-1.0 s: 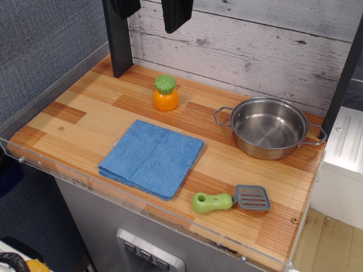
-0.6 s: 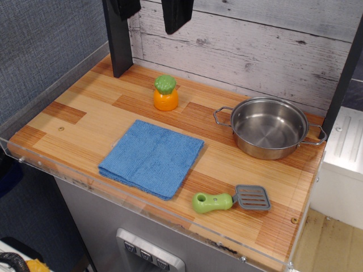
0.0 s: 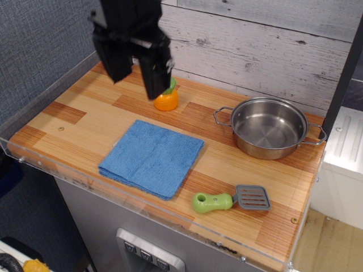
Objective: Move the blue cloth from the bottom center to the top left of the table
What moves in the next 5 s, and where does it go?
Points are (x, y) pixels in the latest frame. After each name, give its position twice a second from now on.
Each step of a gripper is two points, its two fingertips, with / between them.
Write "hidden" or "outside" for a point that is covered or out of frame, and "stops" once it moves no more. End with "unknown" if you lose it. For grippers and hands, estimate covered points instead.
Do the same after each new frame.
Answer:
blue folded cloth: (152, 159) (152, 159) (152, 159) (153, 158) (151, 157) (137, 148) (129, 124) (132, 107) (134, 90) (140, 95) (146, 100)
orange toy carrot: (166, 94) (166, 94) (166, 94) (166, 94) (166, 94) (166, 93) (167, 90) (170, 81) (174, 72) (176, 73) (179, 74)
black robot gripper: (119, 80)/(154, 98) (121, 113)/(150, 134) (130, 141)/(154, 163) (134, 149)/(157, 171) (132, 151)/(157, 171) (118, 144)/(145, 161) (110, 122)/(138, 135) (115, 105)/(142, 116) (120, 88)/(146, 98) (124, 79)/(154, 88) (128, 70)/(163, 78)

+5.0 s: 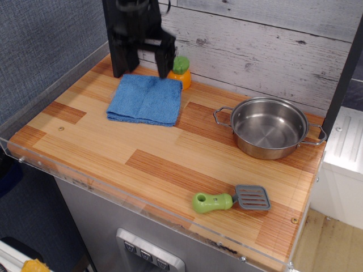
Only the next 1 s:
black robot gripper: (128, 70)/(163, 78) (130, 43)/(166, 51) (132, 16)/(170, 24)

